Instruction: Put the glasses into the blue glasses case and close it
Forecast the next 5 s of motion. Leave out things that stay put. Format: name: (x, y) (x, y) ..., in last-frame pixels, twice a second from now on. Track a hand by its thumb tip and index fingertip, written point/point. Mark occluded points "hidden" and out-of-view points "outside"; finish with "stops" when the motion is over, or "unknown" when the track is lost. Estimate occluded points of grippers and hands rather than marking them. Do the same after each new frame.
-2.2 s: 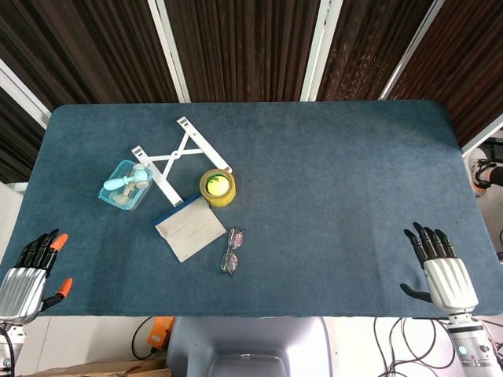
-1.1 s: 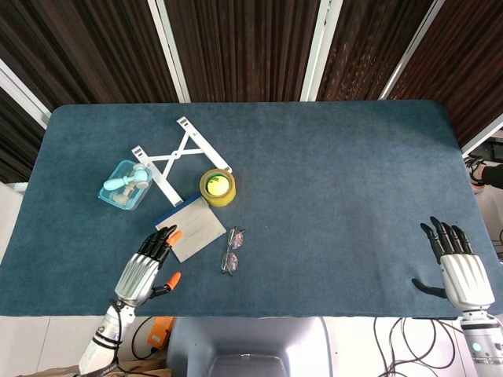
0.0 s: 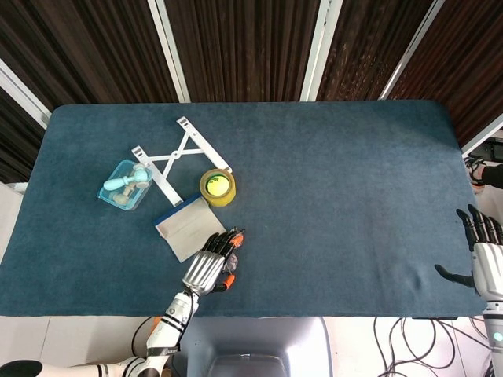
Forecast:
wire-frame glasses: (233, 251) (233, 251) (234, 249) (233, 248) (233, 249) (233, 249) (232, 250) (231, 255) (228, 263) stops
left robot hand: (233, 276)/(240, 236) (232, 274)/(240, 235) (230, 271)/(236, 232) (215, 260)/(218, 223) (218, 260)/(223, 225) (227, 264)/(233, 231) (230, 268)/(237, 239) (226, 271)/(232, 248) (223, 271)/(227, 256) (223, 269)/(225, 261) (225, 267)/(227, 261)
right robot hand: (436, 266)/(457, 210) (438, 265)/(460, 210) (442, 263)/(466, 208) (442, 264)/(467, 208) (443, 263)/(470, 207) (447, 262)/(475, 206) (449, 261)/(478, 205) (447, 262)/(476, 206) (446, 263)/(473, 207) stops

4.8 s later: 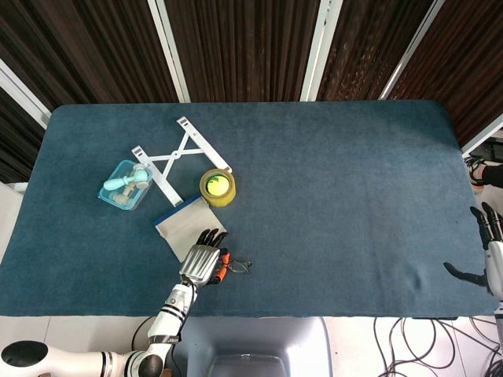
wire-frame glasses: (227, 266) (228, 267) (217, 247) (189, 232) (185, 228) (181, 223) (180, 221) stops
left robot hand: (225, 268)/(226, 262) (226, 266)/(228, 260) (215, 249)/(215, 243) (188, 232)/(187, 228) (185, 228)/(183, 224) (181, 223)/(179, 218) (180, 221)/(180, 211) (192, 237)/(194, 212) (201, 255)/(205, 219) (199, 256)/(203, 220) (197, 252)/(201, 218)
right robot hand: (445, 264)/(472, 207) (443, 265)/(469, 208) (442, 265)/(466, 209) (441, 266)/(464, 210) (441, 267)/(465, 210) (440, 268)/(463, 211) (438, 268)/(461, 212) (436, 270)/(458, 213) stops

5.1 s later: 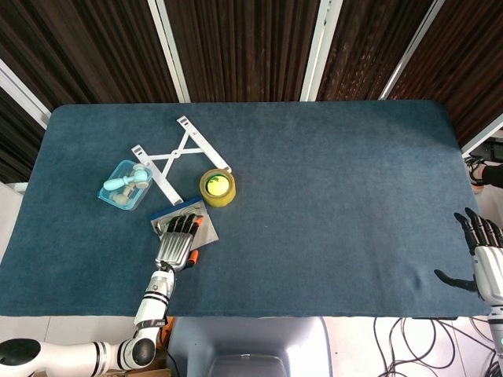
wire-frame glasses: (178, 218) (178, 216) (178, 215) (187, 224) (189, 233) hidden hidden hidden hidden hidden hidden
left robot hand: (196, 251)/(201, 218) (193, 244)/(197, 219) (188, 240)/(191, 222) (186, 236)/(189, 227) (181, 234)/(185, 227) (183, 228)/(187, 222) (186, 223)/(190, 218) (189, 220)/(192, 216) (191, 222)/(194, 207) (194, 225)/(196, 192) (197, 225)/(198, 191)

